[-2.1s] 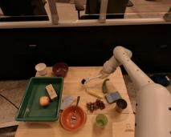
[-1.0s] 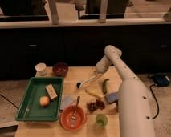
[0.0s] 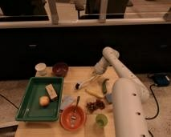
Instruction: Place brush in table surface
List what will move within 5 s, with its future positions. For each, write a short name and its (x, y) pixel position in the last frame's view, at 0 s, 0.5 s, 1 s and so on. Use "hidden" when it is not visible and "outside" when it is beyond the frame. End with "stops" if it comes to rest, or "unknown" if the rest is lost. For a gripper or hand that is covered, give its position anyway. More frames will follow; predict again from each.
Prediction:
white dish brush with black bristles: (83, 83) (85, 85) (86, 87) (87, 88) stops

